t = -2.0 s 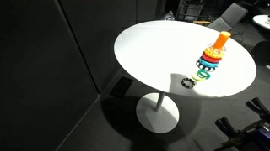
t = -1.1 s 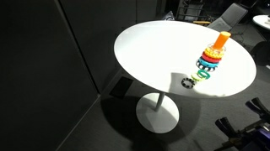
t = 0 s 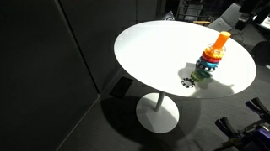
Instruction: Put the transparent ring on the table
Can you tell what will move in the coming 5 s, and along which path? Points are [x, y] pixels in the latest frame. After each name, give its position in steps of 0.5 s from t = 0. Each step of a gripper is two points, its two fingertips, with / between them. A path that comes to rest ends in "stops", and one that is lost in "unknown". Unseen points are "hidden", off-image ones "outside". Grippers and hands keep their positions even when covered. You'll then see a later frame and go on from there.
gripper: [257, 24]/[239, 30] [246, 31]/[229, 36] [240, 34]/[223, 38] [240, 34]/[223, 38] [239, 35]/[222, 39] [231, 37]/[215, 40] [228, 40]/[213, 44] [231, 42]/[215, 46] [234, 41]/[218, 46] [235, 43]/[219, 48] [234, 44]/[218, 49]

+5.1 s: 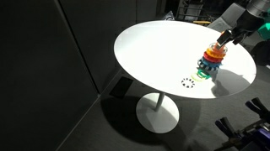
transparent ring: [219, 49] [219, 49] [219, 48] [219, 48] [218, 48] [216, 47] [216, 46] [220, 41] [225, 35] [226, 29] [221, 30]
gripper: [234, 44]/[218, 49] [232, 46]/[216, 50] [231, 48]/[215, 52] [229, 48]/[214, 52] [225, 49]/[211, 53] [223, 49]/[210, 52] [224, 47]/[210, 50] [228, 43]/[213, 46] [236, 36]/[219, 39] [239, 27]/[222, 29] [231, 32]/[214, 34]

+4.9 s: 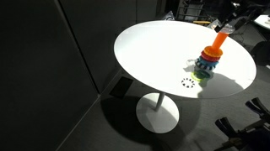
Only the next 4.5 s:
transparent ring: [223, 28] [217, 35] [217, 36] [214, 44] [211, 52] [209, 61] [201, 82] stops
gripper: [234, 30]/[217, 32] [227, 36]/[211, 38] [227, 37]/[211, 40] [222, 45]/[207, 48] [221, 52]/[206, 57] [222, 56]/[207, 60] [222, 55]/[206, 60] [222, 55]/[204, 56] [227, 44]/[207, 44] [236, 34]/[216, 35]

